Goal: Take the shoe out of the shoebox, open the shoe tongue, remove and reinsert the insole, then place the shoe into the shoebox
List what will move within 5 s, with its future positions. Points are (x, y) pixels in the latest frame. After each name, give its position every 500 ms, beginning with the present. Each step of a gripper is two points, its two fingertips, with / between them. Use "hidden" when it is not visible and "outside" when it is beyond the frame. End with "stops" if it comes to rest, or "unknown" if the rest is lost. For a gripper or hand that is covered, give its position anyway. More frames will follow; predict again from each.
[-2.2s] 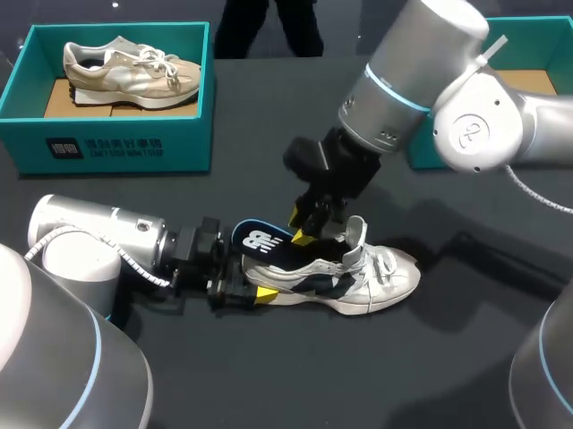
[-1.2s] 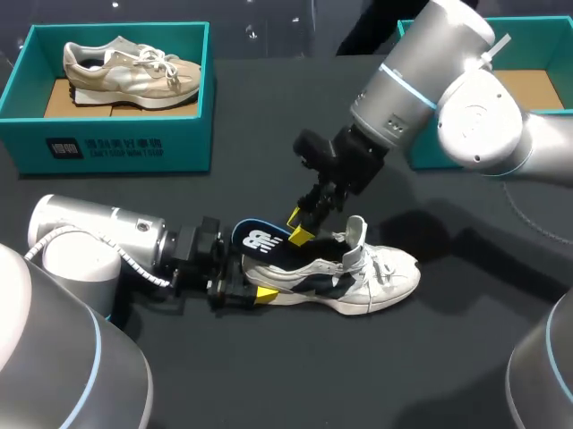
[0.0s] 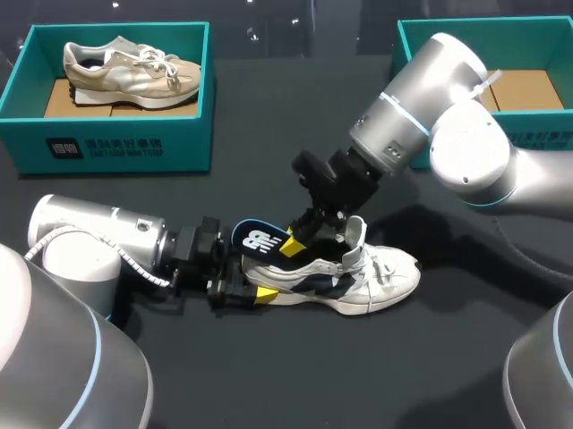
black and blue insole: (306, 256) (292, 248) (281, 242) (265, 215) (255, 183) (269, 182) (288, 182) (304, 195) (327, 202) (341, 214) (355, 226)
robot's right gripper: (284, 255)/(283, 253) (268, 248)/(268, 247) (260, 242)/(259, 240) (239, 216)/(239, 214) (236, 175)/(235, 173) (251, 180)/(250, 178) (268, 173)/(267, 171) (285, 185)/(285, 183) (311, 185)/(311, 183) (331, 206)/(330, 204) (341, 208)/(340, 206)

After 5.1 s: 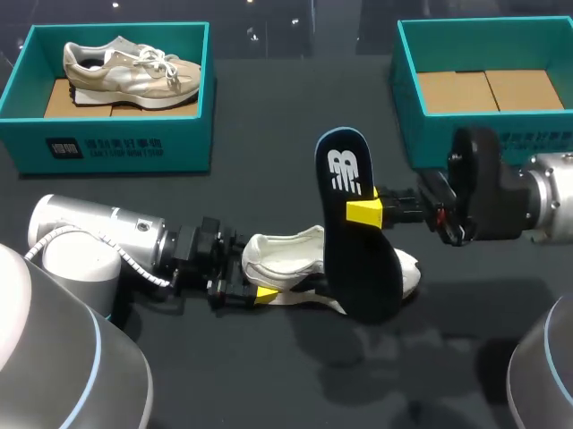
robot's left gripper: (281, 257)/(277, 293) (281, 257)/(277, 293) (276, 254)/(271, 294) (259, 252)/(249, 293) (247, 243)/(236, 284) (249, 231)/(238, 270) (258, 224)/(245, 263) (254, 227)/(244, 266) (254, 227)/(244, 266) (255, 224)/(240, 262) (280, 208)/(268, 249)

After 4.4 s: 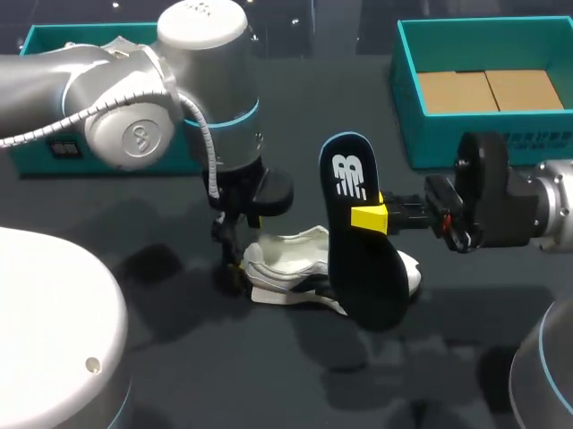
white sneaker: (329, 273) (329, 273) (329, 273) (329, 273) (328, 273) (322, 274) (308, 276) (293, 279) (288, 282) (288, 294) (293, 309)
robot's left gripper: (253, 231)/(239, 268) (273, 208)/(261, 249) (306, 212)/(300, 251) (317, 233)/(316, 253) (318, 245)/(316, 259) (315, 254)/(315, 256) (301, 250)/(300, 251) (295, 249)/(294, 250) (293, 242)/(292, 243) (297, 261)/(295, 261) (306, 280)/(304, 280)

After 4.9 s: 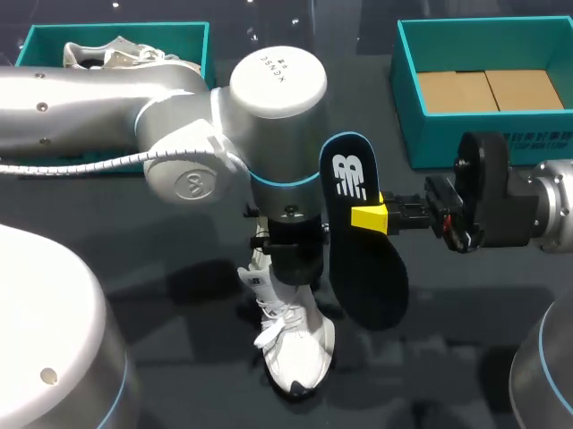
black and blue insole: (363, 235) (363, 235) (363, 235) (363, 235) (363, 235) (363, 235) (363, 235) (363, 235) (370, 231) (377, 222) (381, 196)
robot's left gripper: (304, 277)/(303, 278) (311, 283)/(309, 283) (313, 282)/(312, 282) (321, 282)/(319, 282) (343, 266)/(318, 269) (361, 212)/(314, 232) (347, 197)/(303, 224) (350, 159)/(316, 192) (338, 154)/(315, 191) (320, 131)/(304, 168) (300, 121)/(288, 161)
robot's right gripper: (350, 217)/(349, 215) (350, 217)/(349, 215) (350, 217)/(349, 215) (350, 217)/(349, 215) (350, 216)/(349, 215) (350, 216)/(350, 215) (350, 216)/(350, 215) (350, 216)/(350, 215) (350, 216)/(350, 215) (372, 198)/(371, 197) (385, 167)/(385, 166)

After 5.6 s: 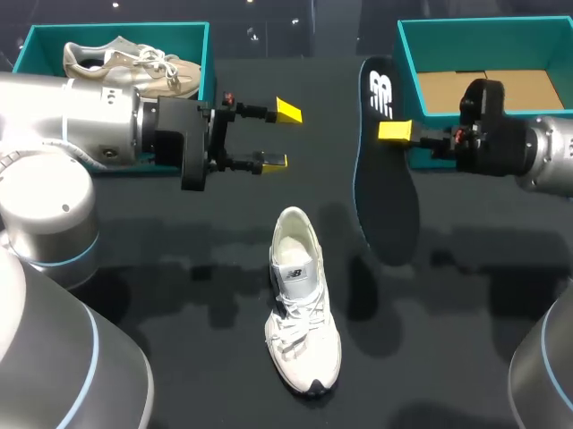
black and blue insole: (385, 166) (380, 165) (365, 156) (360, 156) (346, 160) (340, 160) (337, 160) (335, 158) (311, 156) (288, 154) (275, 147)
robot's left gripper: (300, 121)/(287, 161) (305, 129)/(293, 167) (314, 128)/(302, 169) (327, 129)/(314, 170) (333, 137)/(326, 162) (336, 145)/(332, 159) (340, 146)/(337, 157) (344, 151)/(343, 153) (322, 148)/(322, 151) (290, 152)/(289, 155) (277, 147)/(276, 151)
robot's right gripper: (378, 131)/(377, 131) (371, 129)/(370, 130) (351, 118)/(351, 120) (346, 117)/(346, 119) (335, 125)/(335, 127) (330, 126)/(330, 128) (329, 126)/(329, 128) (331, 126)/(331, 128) (340, 114)/(341, 144) (362, 117)/(362, 162) (365, 120)/(365, 165)

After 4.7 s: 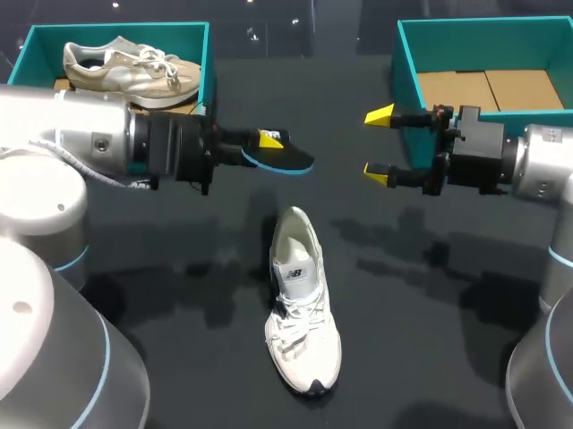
black and blue insole: (278, 153) (273, 141) (279, 126) (276, 112) (275, 113) (278, 126) (280, 142) (283, 152) (283, 155) stops
robot's left gripper: (281, 150)/(280, 153) (277, 145)/(276, 149) (284, 143)/(283, 146) (279, 128)/(278, 130) (282, 118)/(282, 119) (287, 127)/(287, 126) (287, 136)/(287, 134) (290, 140)/(290, 138) stops
robot's right gripper: (365, 120)/(364, 164) (365, 120)/(364, 165) (365, 120)/(364, 165) (365, 120)/(364, 165) (365, 120)/(364, 165) (365, 120)/(364, 165) (365, 120)/(364, 165) (365, 120)/(364, 165) (365, 111)/(374, 153) (356, 94)/(381, 134) (342, 84)/(383, 120)

